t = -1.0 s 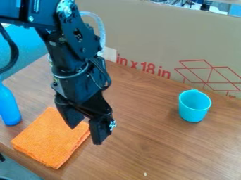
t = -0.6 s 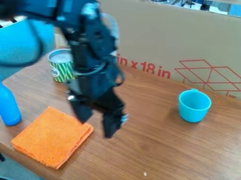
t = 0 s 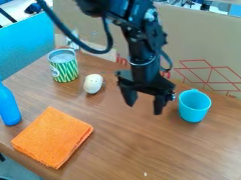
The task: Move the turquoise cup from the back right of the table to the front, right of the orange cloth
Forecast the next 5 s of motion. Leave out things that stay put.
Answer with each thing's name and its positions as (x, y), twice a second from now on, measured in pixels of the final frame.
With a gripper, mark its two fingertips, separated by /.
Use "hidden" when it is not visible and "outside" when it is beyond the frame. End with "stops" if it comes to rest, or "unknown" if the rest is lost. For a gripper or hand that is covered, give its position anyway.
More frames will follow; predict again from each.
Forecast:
turquoise plastic cup: (194, 106) (194, 106) (194, 106) (194, 106) (194, 106) (196, 109) (185, 116) (158, 142) (149, 154) (146, 155) (145, 154)
black robot gripper: (131, 106)/(157, 114) (149, 104)/(176, 111) (158, 102)/(185, 107) (167, 101)/(193, 105) (173, 105)/(194, 109) (178, 108)/(185, 109) (165, 112)/(172, 114) (139, 134)/(146, 137) (130, 146)/(136, 150) (127, 136)/(138, 143) (125, 117)/(146, 129)

